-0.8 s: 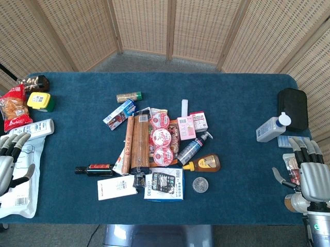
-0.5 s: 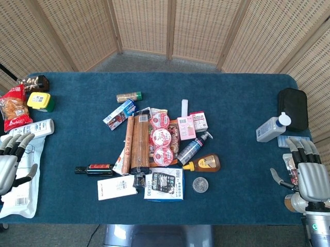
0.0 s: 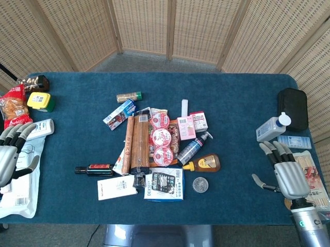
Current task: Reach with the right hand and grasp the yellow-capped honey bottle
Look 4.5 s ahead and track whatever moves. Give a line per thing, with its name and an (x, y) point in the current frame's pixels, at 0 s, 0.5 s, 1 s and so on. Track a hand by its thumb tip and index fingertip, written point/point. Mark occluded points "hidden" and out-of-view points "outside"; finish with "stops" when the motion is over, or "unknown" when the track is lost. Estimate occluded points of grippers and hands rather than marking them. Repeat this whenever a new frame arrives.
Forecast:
yellow-capped honey bottle: (204, 164) (204, 164) (204, 164) (204, 164) (204, 164) (204, 164) (205, 164) (206, 164) (214, 155) (221, 139)
right robot hand: (253, 175)/(260, 144) (226, 175)/(227, 145) (220, 175)/(219, 147) (214, 175)/(211, 149) (210, 176)/(206, 150) (207, 175)/(201, 150) (208, 173)/(200, 149) (211, 172)/(203, 152) (219, 163)/(213, 144) (225, 149)/(220, 128)

